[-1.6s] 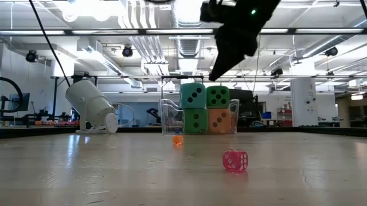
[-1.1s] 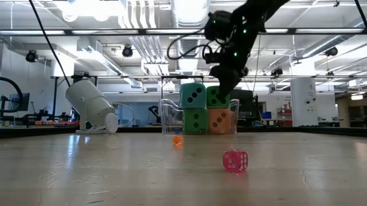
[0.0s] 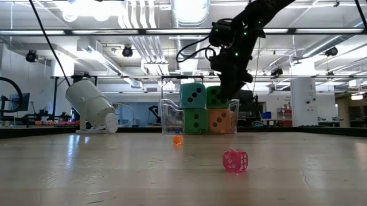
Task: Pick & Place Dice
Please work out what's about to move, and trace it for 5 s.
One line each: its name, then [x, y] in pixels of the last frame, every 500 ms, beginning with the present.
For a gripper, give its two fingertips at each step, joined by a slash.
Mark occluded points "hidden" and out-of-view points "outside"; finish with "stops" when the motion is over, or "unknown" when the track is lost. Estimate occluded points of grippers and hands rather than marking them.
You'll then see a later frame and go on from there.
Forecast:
small black die: [224, 101] [222, 120] [221, 131] [221, 131] [221, 131] [221, 131] [221, 131] [221, 131] hidden hidden hidden
robot's left gripper: outside outside outside [138, 21]/[131, 16] [138, 21]/[130, 16] [140, 16]/[133, 9] stops
robot's right gripper: [222, 100]/[227, 101] [226, 101]/[230, 102] [223, 78]/[226, 79] [227, 52]/[227, 55] [231, 32]/[227, 40] [240, 31]/[236, 39] [221, 95]/[215, 99] [250, 125]/[232, 123] [258, 139]/[238, 133] [253, 149]/[235, 144] [240, 149]/[222, 143]

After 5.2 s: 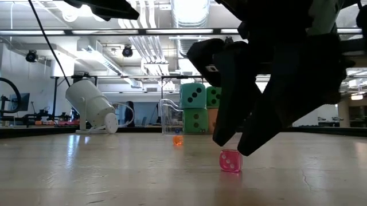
translucent pink die: [231, 161] [228, 161] [227, 160] [229, 161] [226, 130] [212, 83] [220, 80] [226, 101] [226, 131] stops
robot's left gripper: [139, 15]/[131, 9] [139, 15]/[131, 8] [139, 15]/[131, 8] [139, 15]/[131, 8] [139, 15]/[131, 8] [140, 14]/[132, 7] [140, 14]/[132, 7] [139, 18]/[131, 12] [139, 18]/[131, 12] [144, 27]/[139, 21] [163, 73]/[154, 70]
robot's right gripper: [238, 149]/[220, 142] [238, 146]/[218, 140] [234, 156]/[215, 148] [239, 167]/[221, 160] [230, 151]/[223, 149] [210, 73]/[209, 73] [221, 83]/[222, 82] [224, 97]/[225, 96] [228, 97]/[231, 97] [232, 74]/[233, 75] [251, 53]/[246, 57]

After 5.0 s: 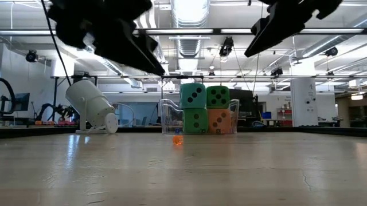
small translucent orange die: [178, 140] [178, 140] [178, 140] [178, 140] [179, 133] [186, 105] hidden [173, 94] [172, 111] [171, 131] [171, 131]
robot's left gripper: [163, 73]/[154, 70] [187, 112]/[179, 113] [185, 129]/[178, 132] [183, 144]/[176, 147] [180, 145]/[177, 146] [187, 94]/[187, 94] [176, 91]/[177, 91] [175, 95]/[179, 95] [170, 99]/[176, 98] [171, 96]/[176, 95] [168, 57]/[168, 56]
robot's right gripper: [251, 53]/[246, 57] [261, 54]/[254, 58] [259, 51]/[252, 56] [258, 51]/[251, 55] [258, 50]/[251, 55] [258, 51]/[251, 55] [254, 45]/[247, 49] [254, 45]/[247, 49] [254, 45]/[247, 49] [253, 46]/[247, 49] [249, 10]/[249, 11]

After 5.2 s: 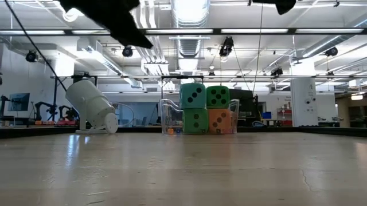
robot's left gripper: [153, 48]/[153, 48] [112, 18]/[111, 17] [91, 14]/[90, 13] [85, 20]/[84, 19] [89, 40]/[88, 40] [90, 45]/[89, 45] stops
robot's right gripper: [253, 1]/[253, 1] outside outside outside [305, 24]/[305, 24] [303, 39]/[303, 39] [300, 51]/[300, 51] [299, 58]/[299, 58] stops

